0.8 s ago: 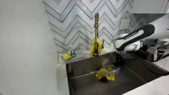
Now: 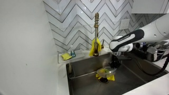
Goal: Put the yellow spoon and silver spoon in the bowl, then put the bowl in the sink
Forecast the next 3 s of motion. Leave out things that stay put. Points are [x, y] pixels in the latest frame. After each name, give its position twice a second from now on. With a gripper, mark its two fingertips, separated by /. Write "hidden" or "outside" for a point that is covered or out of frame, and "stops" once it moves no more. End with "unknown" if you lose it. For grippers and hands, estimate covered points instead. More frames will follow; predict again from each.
clear plastic bowl: [106, 72] [107, 73] [112, 82] [113, 83] stops
yellow-green spoon: [106, 71] [106, 72] [114, 83] [117, 84] stops
silver spoon: [104, 73] [104, 73] [109, 79] [112, 81] stops
gripper: [114, 71]/[113, 71] [114, 71]/[113, 71] [115, 69]/[110, 70] [117, 66]/[108, 66] [126, 60]/[116, 60] [141, 52]/[130, 56] [149, 46]/[138, 51]

